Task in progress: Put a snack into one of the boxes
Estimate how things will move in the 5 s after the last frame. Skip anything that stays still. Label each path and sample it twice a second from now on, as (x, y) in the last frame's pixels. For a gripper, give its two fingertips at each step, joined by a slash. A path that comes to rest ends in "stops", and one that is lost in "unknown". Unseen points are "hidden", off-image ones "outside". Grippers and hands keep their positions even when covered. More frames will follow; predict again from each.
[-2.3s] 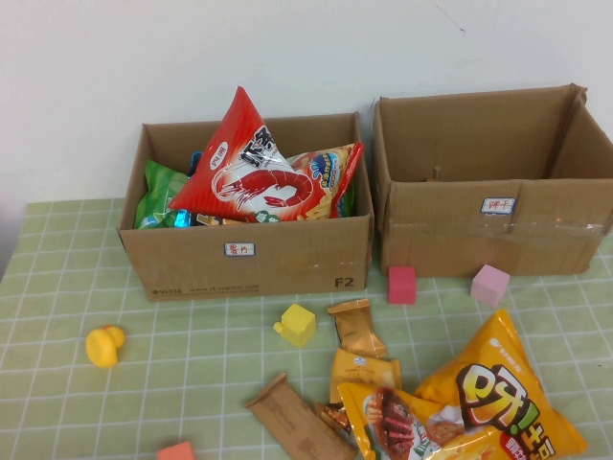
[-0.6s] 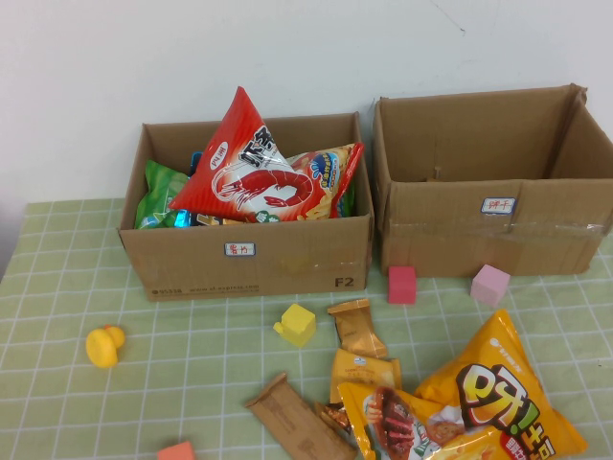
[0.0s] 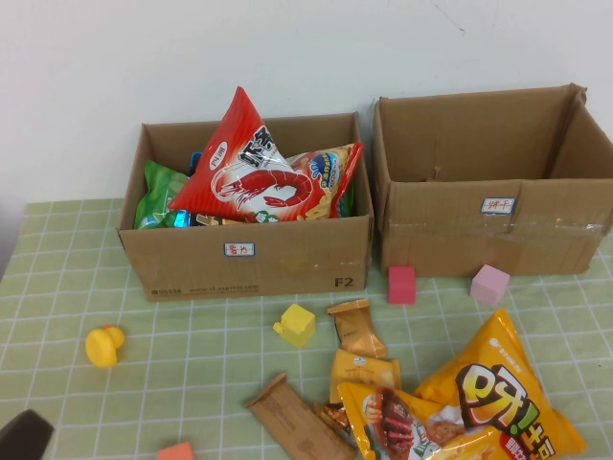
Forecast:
small orange snack packet: (365, 379) (365, 379) (365, 379) (365, 379) (365, 379) (365, 378) (366, 370) (371, 360) (375, 356) stops
large yellow chip bag: (466, 419) (466, 419) (466, 419) (466, 419) (466, 419) (468, 418) (472, 417) (480, 415) stops
robot's left gripper: (27, 418)/(27, 418) (113, 351)/(113, 351) (144, 326)/(145, 327) (292, 440)/(292, 440) outside (325, 401)/(364, 449) (340, 397)/(364, 433) (352, 393)/(355, 397) (471, 161)/(475, 165) (459, 134)/(465, 137) (414, 128)/(457, 145)

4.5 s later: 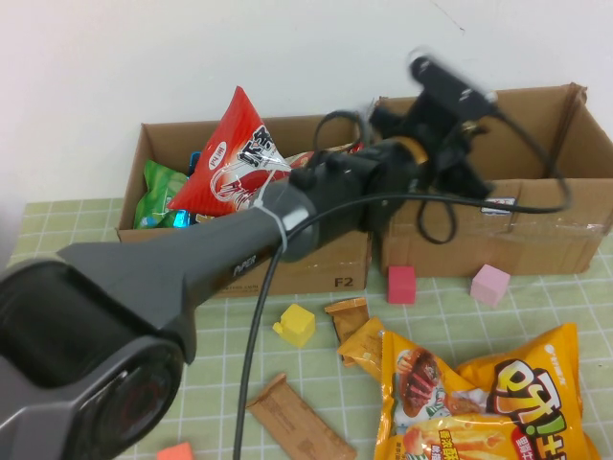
long brown snack bar: (301, 425) (301, 425) (301, 425) (301, 425) (301, 425) (301, 425) (301, 425) (308, 423) (320, 418) (331, 414) (393, 267)
robot's left gripper: (459, 134)/(465, 137) (414, 128)/(457, 145) (355, 204)/(356, 205) (306, 422)/(306, 422) (292, 450)/(292, 451) (293, 415)/(332, 413) (270, 443)/(312, 428) (281, 445)/(317, 422) (292, 441)/(322, 417) (324, 406)/(361, 403) (400, 240)/(438, 249)

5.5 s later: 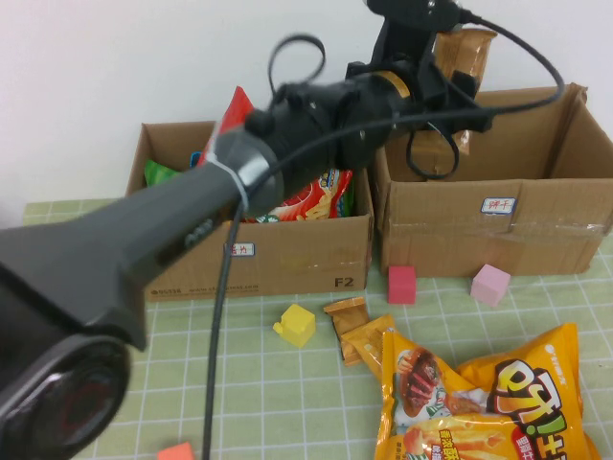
long brown snack bar: (456, 91) (440, 149) (436, 199) stops
small orange snack packet: (379, 354) (379, 354) (379, 354) (380, 354) (381, 355) (383, 355) (384, 356) (386, 357) (393, 359) (394, 332) (410, 262)
large yellow chip bag: (484, 414) (484, 414) (484, 414) (485, 414) (493, 416) (501, 418) (509, 417) stops
robot's left gripper: (448, 79)/(483, 84) (422, 127)/(460, 135) (402, 97)/(426, 110) (364, 227)/(365, 228) (357, 332)/(358, 332) (372, 375)/(394, 388) (384, 334)/(431, 358) (364, 322)/(411, 345) (374, 354)/(417, 376) (388, 356)/(402, 364) (406, 218)/(420, 227)

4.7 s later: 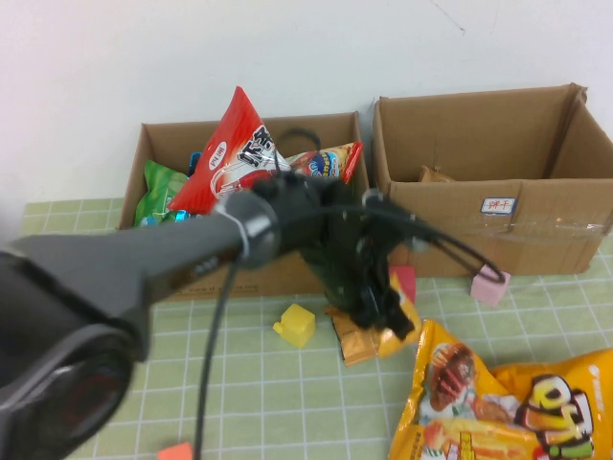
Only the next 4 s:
small orange snack packet: (393, 313) (421, 228) (450, 143) hidden hidden hidden hidden hidden hidden
robot's left gripper: (385, 316)/(398, 325) (427, 142)/(443, 148) (450, 124)/(464, 128) (427, 129)/(461, 141) (410, 95)/(411, 95) (556, 104)/(556, 104) (380, 118)/(381, 118) (194, 251)/(195, 252) (97, 320)/(97, 320)

